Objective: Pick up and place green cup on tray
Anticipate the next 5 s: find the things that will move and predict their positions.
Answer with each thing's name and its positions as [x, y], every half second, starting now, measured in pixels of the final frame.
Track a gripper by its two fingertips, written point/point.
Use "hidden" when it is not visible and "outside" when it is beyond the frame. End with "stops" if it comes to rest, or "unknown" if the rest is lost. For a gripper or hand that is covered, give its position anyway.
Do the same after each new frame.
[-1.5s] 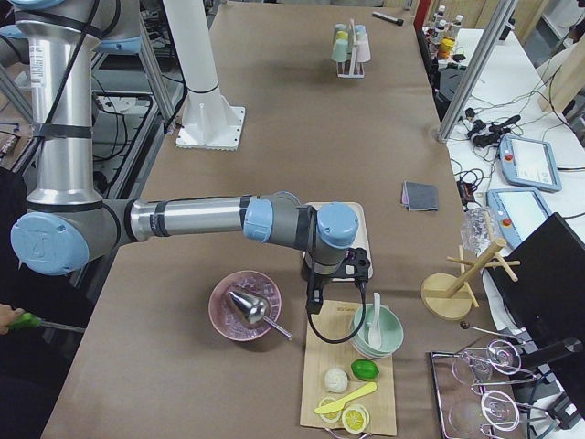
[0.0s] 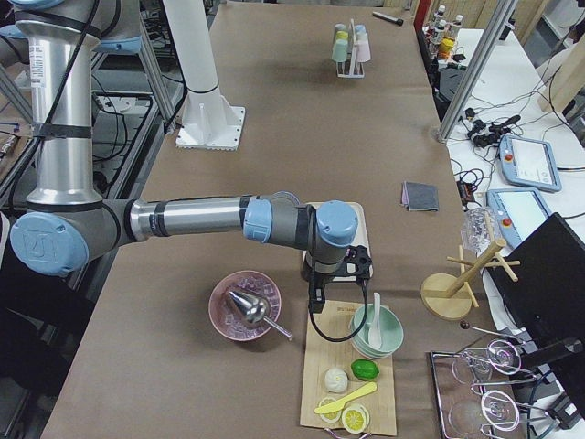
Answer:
robot's left gripper: outside outside outside outside outside outside/[328, 4] [341, 2]/[324, 11] [345, 5]/[328, 10] [337, 23]/[322, 25] [330, 36]/[319, 33] [330, 51]/[321, 45]
robot's right gripper: [313, 274]/[313, 307] [316, 271]/[314, 303] [324, 259]/[322, 288] [331, 259]/[329, 287] [337, 257]/[334, 283] [339, 257]/[337, 281] [340, 263]/[338, 285] [338, 268]/[337, 286] [334, 270]/[333, 287] [332, 272]/[331, 286] [331, 277]/[331, 283]

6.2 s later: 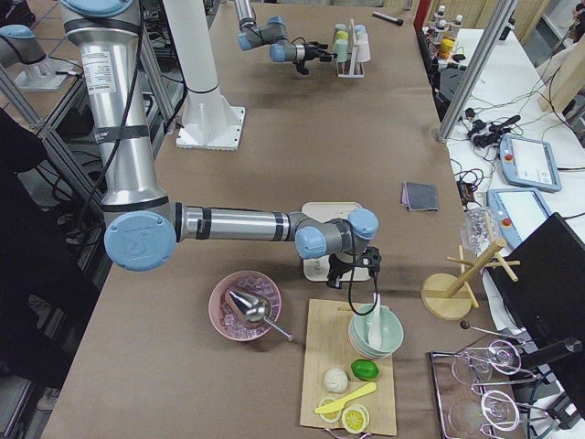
cream rectangular tray: [335, 241] [335, 242] [335, 243] [337, 243] [341, 242] [347, 229] [354, 215] [356, 193] [351, 160] [346, 128] [342, 118]
robot's right gripper: [330, 280]/[330, 286] [330, 281]/[329, 287] [329, 282]/[329, 287] [329, 283]/[329, 286] [330, 282]/[330, 283] [334, 271]/[334, 273] [341, 255]/[341, 256] [346, 225]/[346, 227] [347, 188]/[347, 189] [340, 152]/[340, 153] [335, 135]/[335, 136]

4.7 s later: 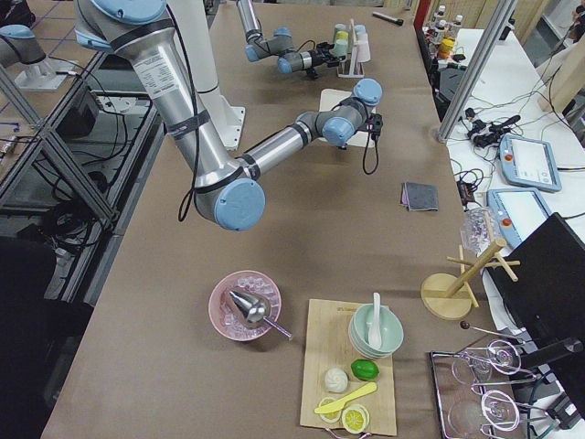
cream rectangular tray: [345, 118] [341, 118] [338, 117] [335, 117] [331, 119] stops
green cup: [340, 50] [340, 47] [341, 44] [341, 40] [340, 29] [341, 21] [342, 18] [342, 26] [340, 48] [339, 65] [337, 80]
robot's left gripper: [345, 59]/[337, 48] [345, 59]/[338, 49] [345, 57]/[340, 49] [345, 49]/[340, 41] [345, 41]/[339, 34] [344, 21]/[339, 16] [347, 10]/[342, 15] [347, 24]/[342, 38] [348, 49]/[339, 62] [346, 74]/[334, 83] [342, 92]/[329, 98]
robot's right gripper: [338, 145]/[337, 146] [334, 132]/[334, 133] [329, 136]/[329, 137] [325, 140]/[325, 141] [322, 140]/[322, 141] [323, 135]/[322, 144] [340, 132]/[337, 152] [347, 147]/[345, 169] [339, 179]/[339, 205] [341, 211]/[344, 238] [343, 244]/[348, 272]

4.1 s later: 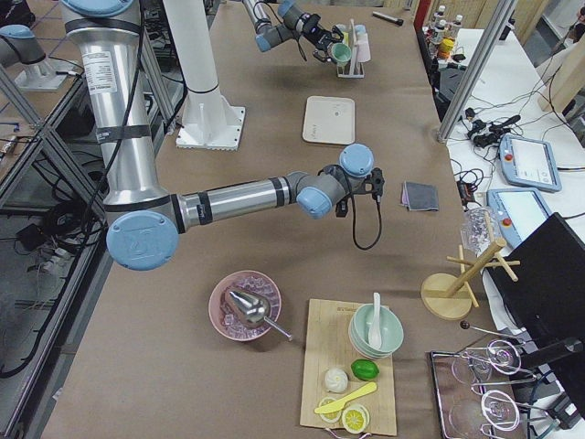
green cup: [340, 53] [338, 68] [336, 83] [335, 99] [334, 104] [333, 109] [333, 110] stops
robot's left gripper: [348, 54]/[338, 66] [345, 80]/[332, 88] [341, 94]/[328, 99] [341, 102]/[329, 107] [342, 107]/[330, 112] [341, 111]/[329, 117] [340, 113]/[328, 118] [340, 113]/[328, 118] [341, 110]/[325, 117] [341, 102]/[324, 108] [365, 72]/[349, 82]
robot's right gripper: [339, 187]/[339, 213] [343, 218]/[346, 246] [341, 248]/[346, 277] [329, 265]/[334, 295] [327, 271]/[332, 301] stops

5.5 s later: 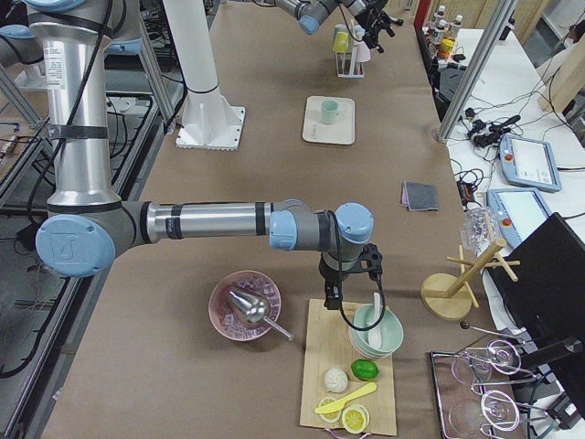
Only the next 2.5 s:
robot's left gripper: [393, 38]/[383, 53] [387, 9]/[384, 20] [363, 0]/[364, 7] [337, 1]/[338, 6] outside/[330, 5] outside/[326, 0]

